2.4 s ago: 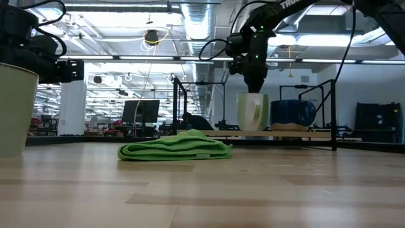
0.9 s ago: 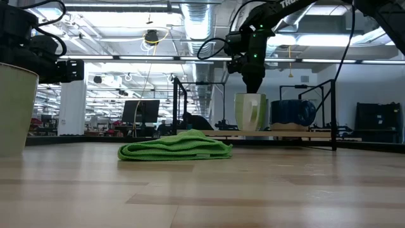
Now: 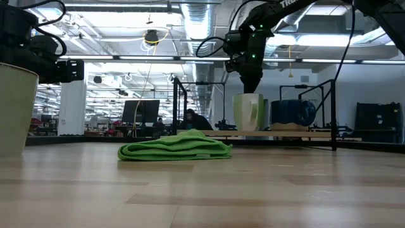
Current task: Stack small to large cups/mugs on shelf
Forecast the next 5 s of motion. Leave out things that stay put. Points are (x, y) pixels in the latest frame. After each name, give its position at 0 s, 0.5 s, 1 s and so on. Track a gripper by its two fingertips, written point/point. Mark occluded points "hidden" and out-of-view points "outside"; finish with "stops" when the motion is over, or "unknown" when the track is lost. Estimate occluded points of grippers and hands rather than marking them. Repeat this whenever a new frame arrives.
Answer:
robot's left gripper: (69, 79)/(75, 79) (69, 79)/(75, 79) (69, 79)/(75, 79) (69, 79)/(75, 79) (69, 79)/(75, 79) (69, 79)/(75, 79) (69, 79)/(75, 79) (69, 79)/(75, 79) (69, 79)/(76, 79) (93, 47)/(97, 44) (96, 25)/(97, 21)
robot's right gripper: (246, 102)/(246, 102) (246, 102)/(246, 102) (246, 102)/(246, 102) (249, 100)/(249, 100) (244, 85)/(245, 86) (249, 32)/(250, 36) (272, 11)/(271, 17) (280, 40)/(274, 49) (300, 48)/(287, 60) (309, 57)/(293, 70) (314, 76)/(298, 86)

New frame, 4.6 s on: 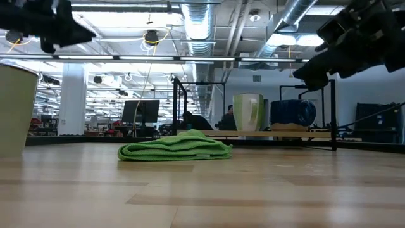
robot's left gripper: (93, 39)/(96, 36) (96, 24)/(98, 20) (99, 23)/(99, 18) (98, 32)/(100, 28) (97, 33)/(99, 29) (97, 34)/(99, 31) (102, 32)/(103, 29) (99, 47)/(99, 43) (74, 65)/(75, 63) (49, 71)/(43, 70) (14, 62)/(2, 58)
robot's right gripper: (310, 62)/(294, 74) (312, 75)/(297, 85) (311, 78)/(297, 86) (317, 71)/(301, 81) (320, 59)/(306, 69) (319, 58)/(309, 67) (320, 56)/(310, 65) (320, 56)/(310, 65) (317, 58)/(308, 67) stops

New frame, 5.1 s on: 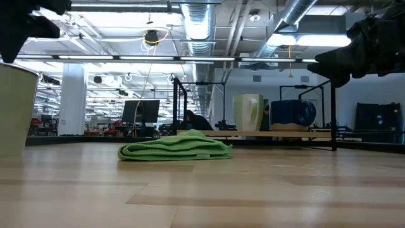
robot's left gripper: (9, 61)/outside (24, 63)/(11, 60) (44, 64)/(35, 62) (49, 64)/(41, 62) (47, 64)/(36, 62) (45, 64)/(34, 61) (41, 64)/(30, 61) (39, 65)/(18, 59) (30, 64)/(4, 55) (35, 63)/(9, 52) (30, 67)/(7, 58)

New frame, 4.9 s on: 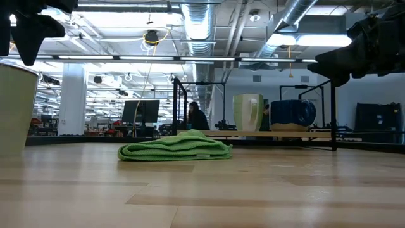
large olive green mug: (13, 110) (13, 110) (13, 110) (12, 110) (11, 110) (11, 110) (11, 110) (17, 108) (28, 97) (48, 81) (103, 58)
robot's left gripper: (31, 64)/(7, 55) (37, 70)/(18, 64) (40, 77)/(21, 73) (37, 92)/(18, 89) (42, 87)/(25, 83) (42, 87)/(26, 83) (36, 98)/(19, 95) (26, 96)/(25, 96) (38, 96)/(38, 96) (73, 72)/(73, 72) (113, 47)/(113, 47)

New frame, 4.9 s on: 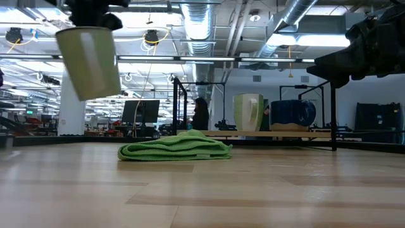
large olive green mug: (89, 63) (140, 45) (162, 54) (183, 64) (201, 76) (206, 97) (210, 115) (214, 115) (217, 115) stops
folded green towel: (175, 148) (175, 148) (175, 148) (175, 148) (175, 148) (175, 149) (176, 149) (185, 149) (193, 149) stops
robot's left gripper: (104, 55)/(104, 55) (147, 37)/(147, 37) (183, 39)/(183, 39) (198, 51)/(198, 51) (208, 74)/(208, 74) (212, 110)/(212, 110) (221, 112)/(220, 111) (225, 111)/(224, 111) (226, 111)/(225, 111) (230, 110)/(223, 110) (222, 98)/(216, 98)
robot's right gripper: (315, 62)/(307, 71) (314, 64)/(307, 72) (313, 72)/(306, 80) (312, 78)/(305, 85) stops

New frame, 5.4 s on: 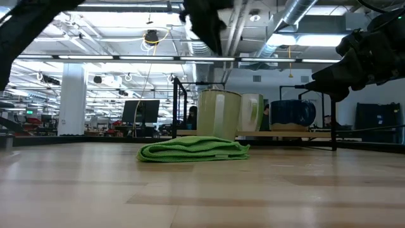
robot's left gripper: (220, 55)/(215, 53) outside outside (128, 19)/(125, 15) (115, 49)/(114, 45) (112, 66)/(112, 63) stops
robot's right gripper: (312, 78)/(306, 88) (314, 76)/(307, 87) (320, 72)/(310, 84) (320, 70)/(309, 82) (320, 69)/(309, 81) (325, 29)/(311, 45) (300, 23)/(290, 38) (254, 32)/(247, 43) (222, 38)/(219, 47) (216, 62)/(213, 70) (214, 74)/(215, 78)

